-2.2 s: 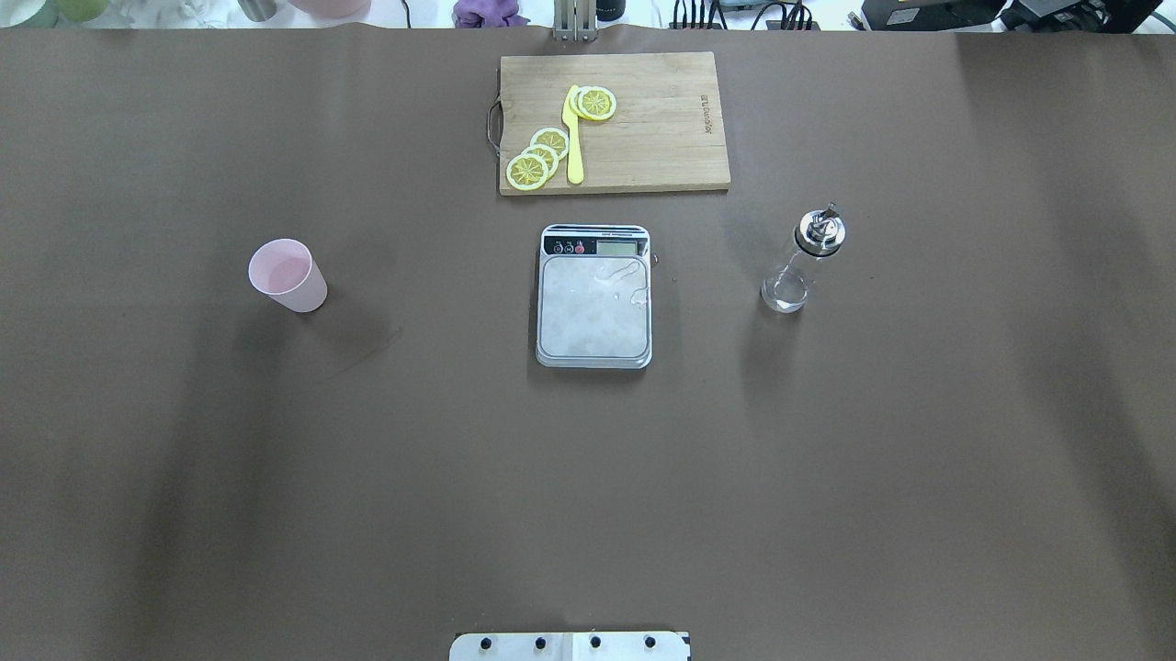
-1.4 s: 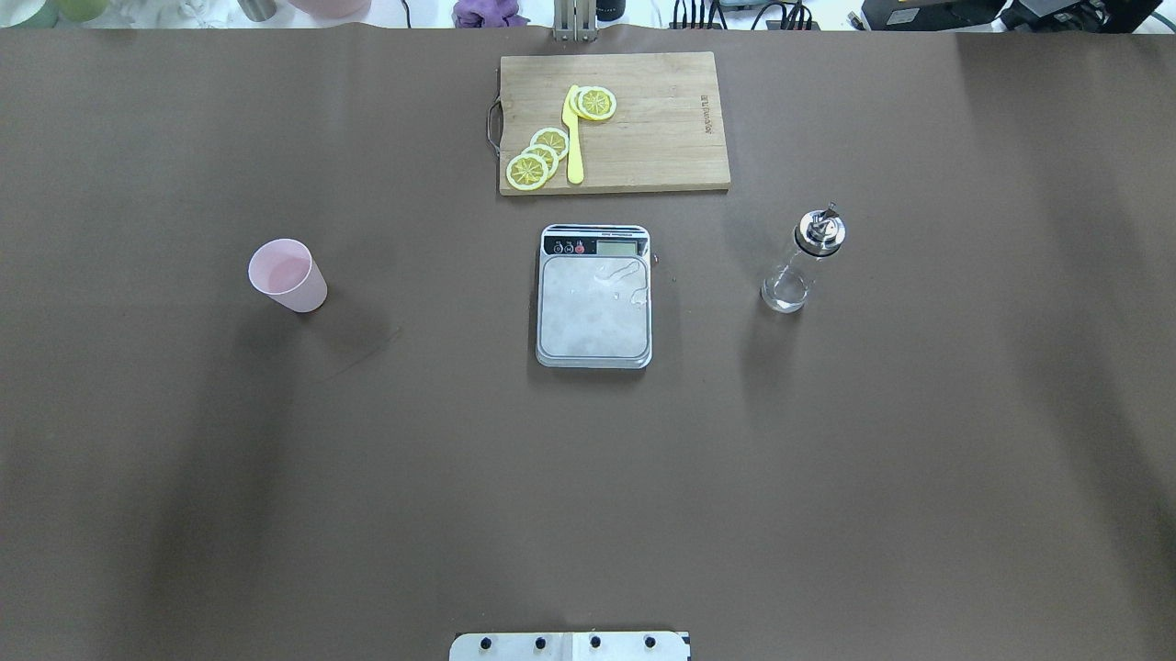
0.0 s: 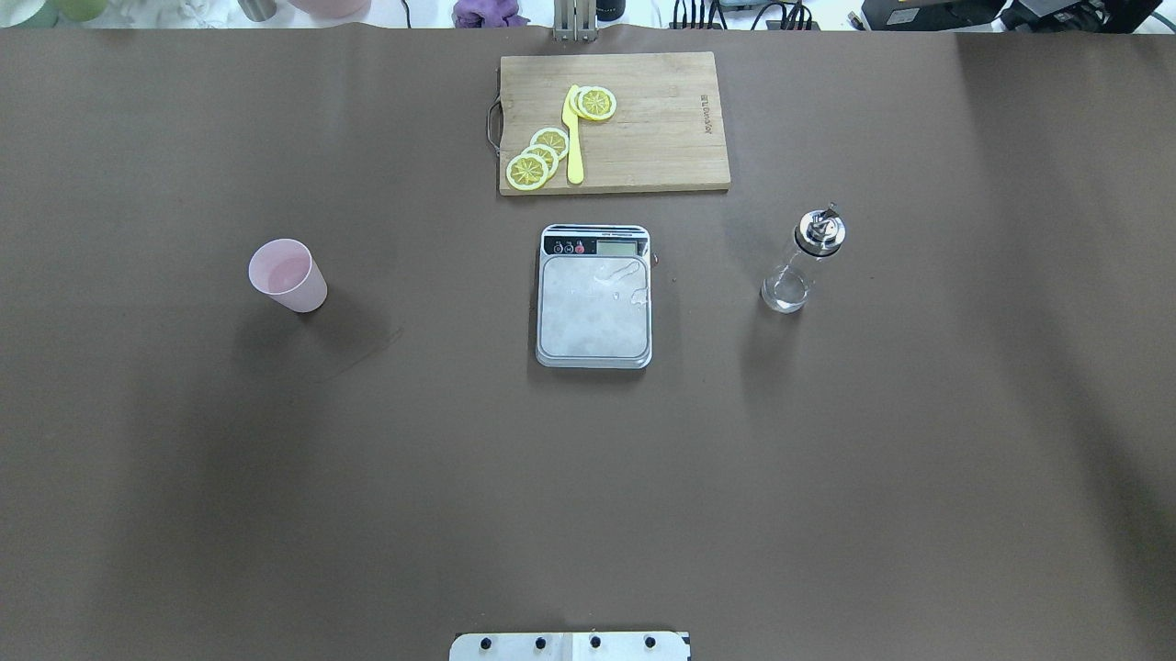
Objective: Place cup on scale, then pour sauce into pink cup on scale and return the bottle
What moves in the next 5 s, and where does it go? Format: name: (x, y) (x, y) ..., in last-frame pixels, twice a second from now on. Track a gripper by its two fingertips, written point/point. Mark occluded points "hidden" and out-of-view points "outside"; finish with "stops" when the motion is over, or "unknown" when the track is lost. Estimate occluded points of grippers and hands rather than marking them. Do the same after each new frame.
pink plastic cup: (288, 275) (288, 275) (288, 275) (288, 275) (288, 275) (295, 271) (304, 267) (312, 262) (390, 234) (481, 232) (569, 246)
left gripper: outside outside outside (118, 178)/(119, 165) (219, 230)/(221, 218) (250, 243)/(253, 231) (265, 247)/(270, 235) (280, 252)/(287, 240) (358, 228)/(367, 214) (451, 226)/(461, 211) (541, 240)/(553, 226)
right gripper: outside outside outside (1091, 248)/(1088, 235) (1046, 270)/(1044, 258) (1033, 276)/(1031, 265) (1027, 278)/(1025, 267) (1021, 280)/(1019, 269) stops

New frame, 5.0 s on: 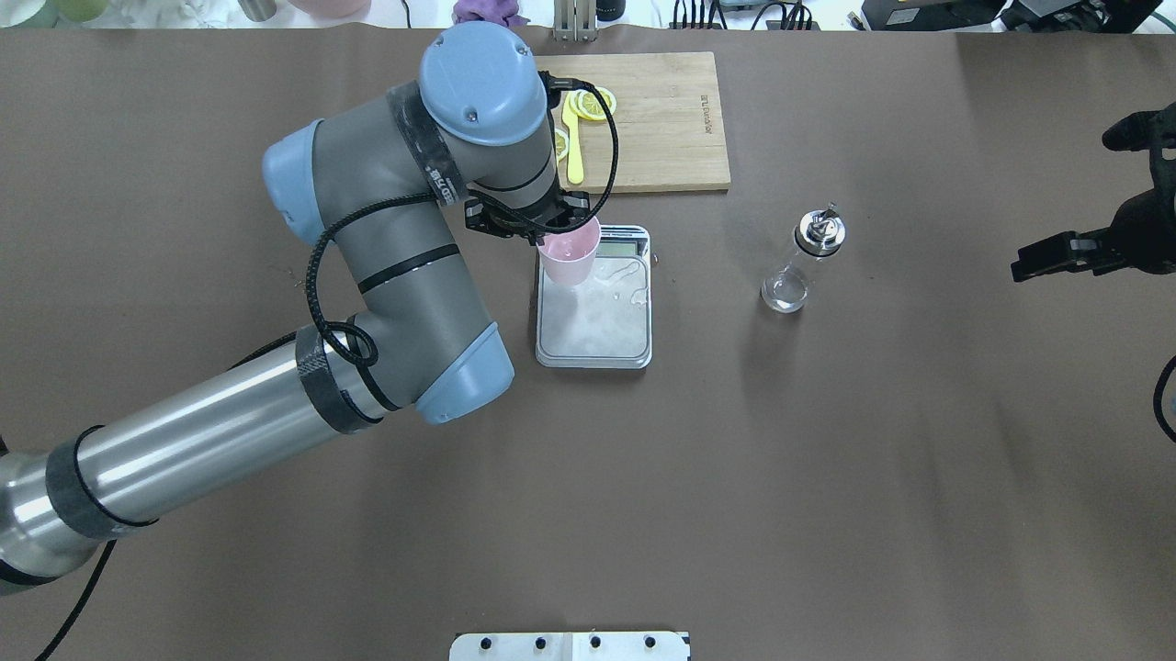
pink plastic cup: (570, 246) (586, 274) (591, 280) stops
left gripper: (542, 241)/(553, 226) (559, 266)/(570, 252) (564, 274)/(574, 259) (565, 278)/(578, 261) (563, 278)/(580, 257) (555, 264)/(575, 241) (406, 205)/(427, 180) (270, 156)/(281, 127) outside outside outside
right gripper: (1014, 277)/(1012, 266) (1014, 277)/(1012, 266) (1014, 277)/(1012, 266) (1014, 277)/(1012, 266) (1014, 277)/(1012, 266) (1014, 277)/(1012, 266) (1001, 270)/(999, 259) (975, 250)/(976, 238) (965, 260)/(983, 227) (955, 270)/(989, 215) (915, 289)/(940, 228)

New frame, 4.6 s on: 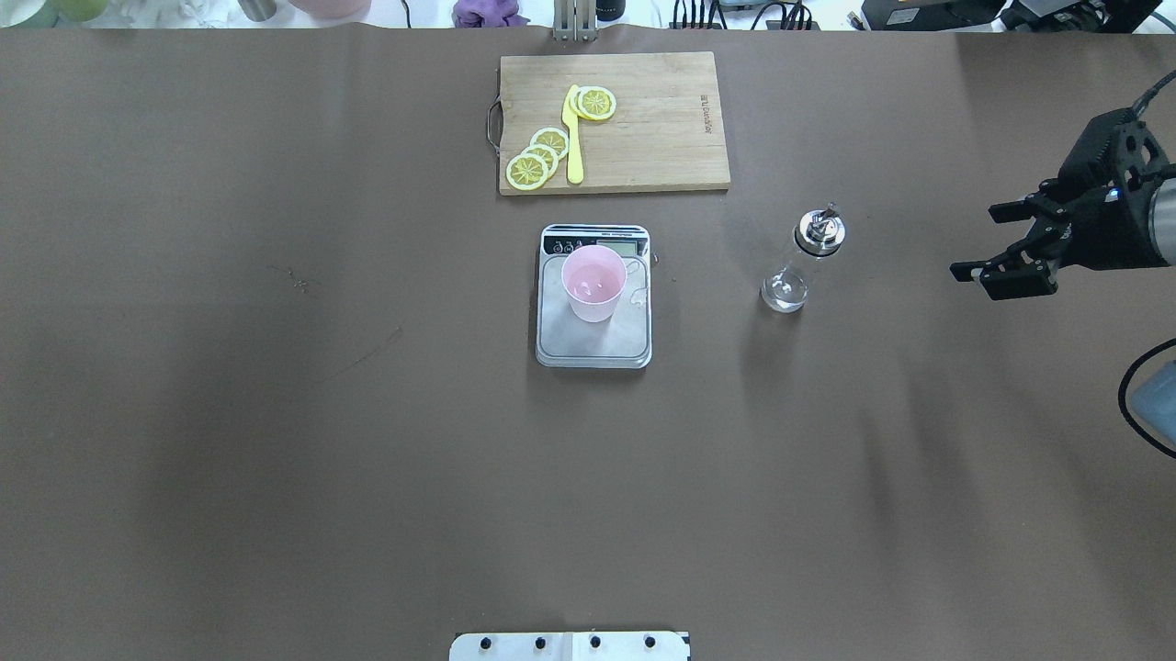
right gripper: (954, 272)/(990, 213) (907, 293)/(930, 232) (863, 312)/(876, 251) (825, 311)/(840, 250) (811, 304)/(830, 243) (802, 305)/(823, 245) (795, 307)/(817, 246) (789, 308)/(812, 247) (784, 309)/(805, 250) (782, 301)/(801, 255) (796, 284)/(815, 240)

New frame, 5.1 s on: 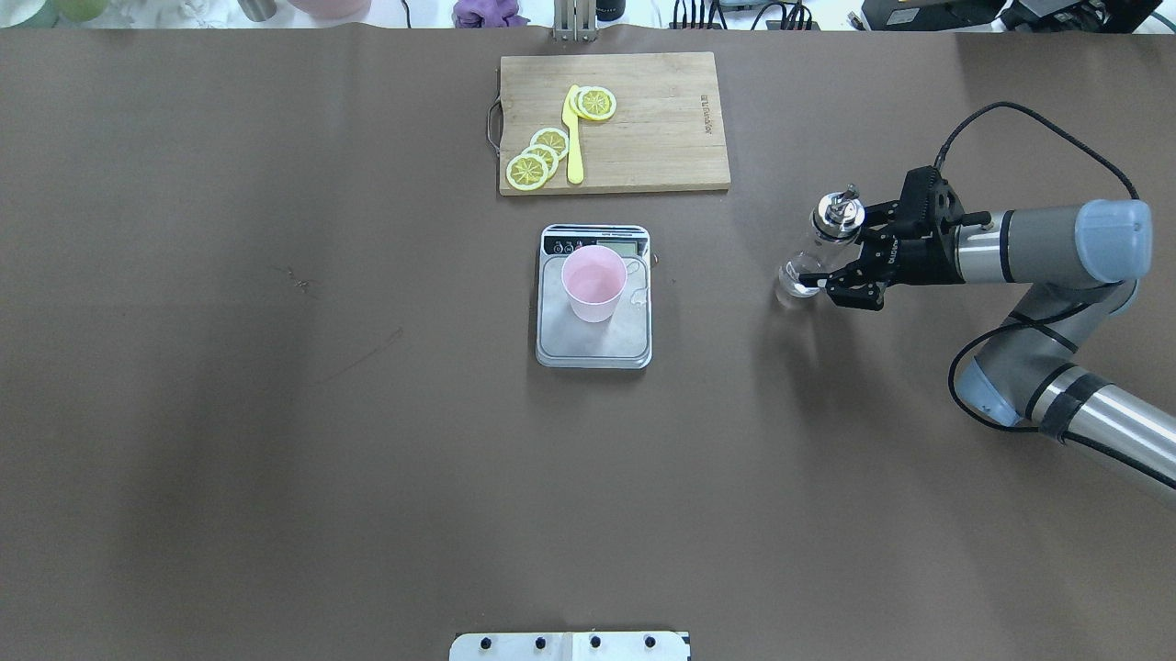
glass bottle with metal spout: (820, 246) (823, 236) (820, 216) (793, 212) (771, 227) (763, 249) (753, 264) (731, 273) (713, 279) hidden hidden
right gripper: (799, 279)/(820, 235) (804, 274)/(821, 228) (802, 255)/(819, 209) (779, 251)/(801, 207) (767, 268)/(786, 217) (767, 289)/(779, 232) (763, 301)/(772, 243) (748, 308)/(756, 250) (733, 313)/(740, 254) (726, 307)/(733, 248) (734, 292)/(739, 231)

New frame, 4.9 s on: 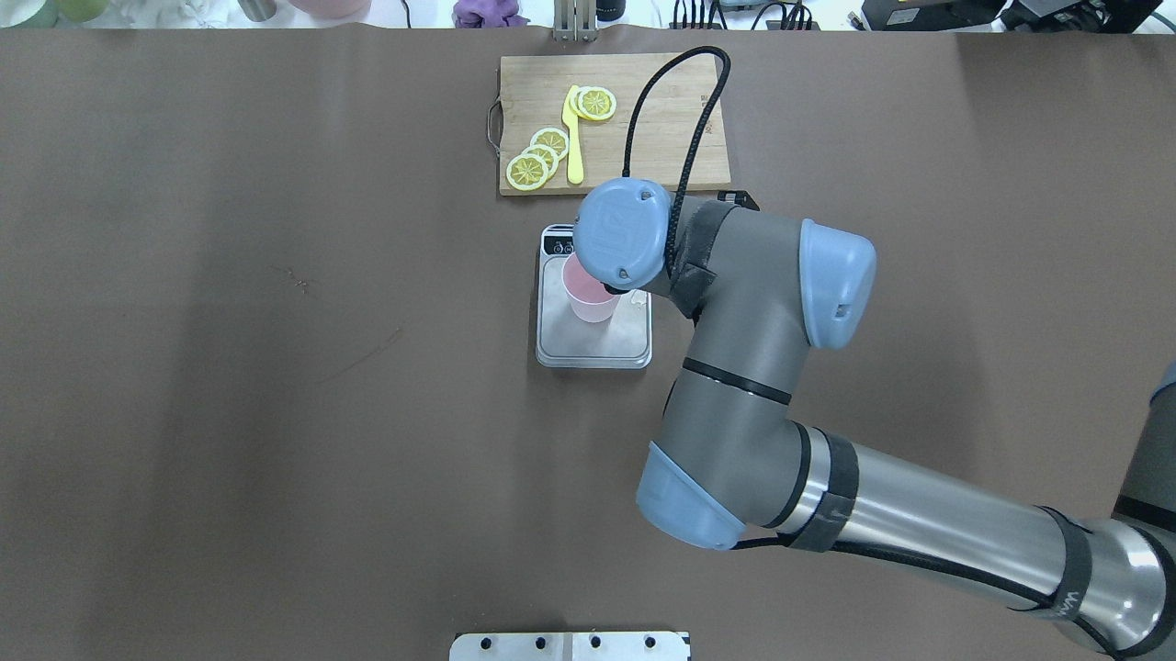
right gripper: (729, 296)/(735, 235) (744, 282)/(748, 222) (754, 278)/(756, 216) (764, 274)/(764, 211) (771, 269)/(769, 205) stops

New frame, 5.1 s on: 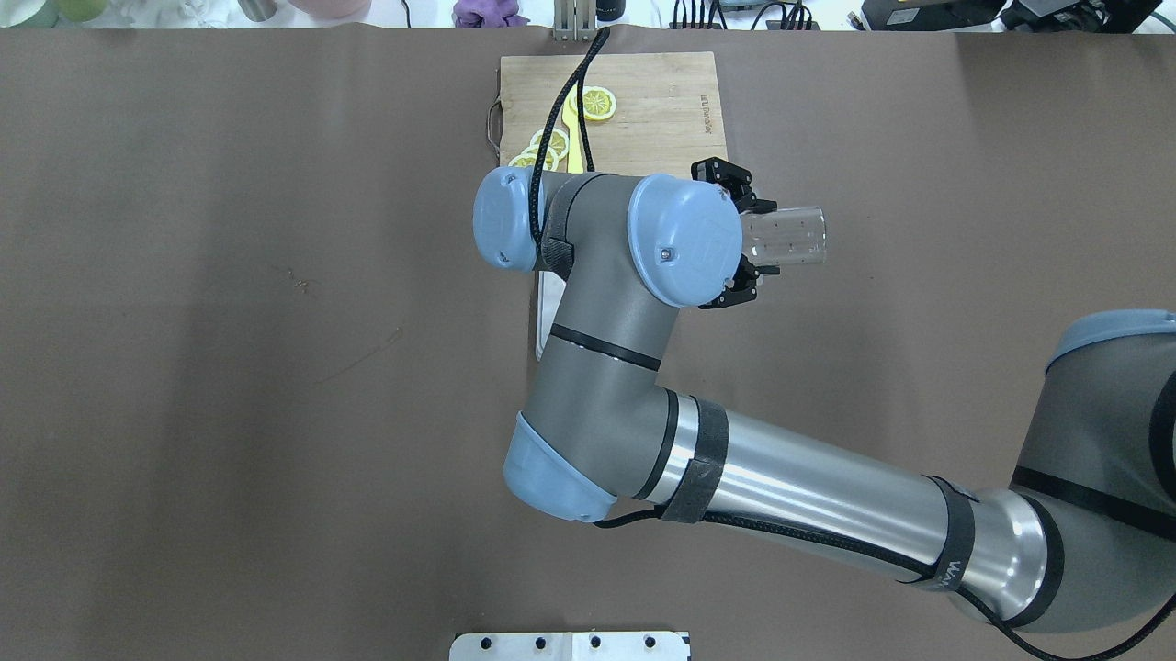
glass bottle with metal spout: (731, 241) (725, 239) (706, 234) hidden (720, 204) (768, 168) (830, 141) (874, 132) (892, 147) (898, 177) (904, 207)
right gripper: (779, 270)/(777, 206) (774, 268)/(772, 204) (755, 264)/(754, 199) (739, 252)/(743, 190) (740, 248)/(752, 183) (778, 211)/(800, 146) (832, 189)/(862, 128) (868, 190)/(898, 130) (880, 206)/(906, 147) (881, 229)/(906, 172) (882, 251)/(906, 198)

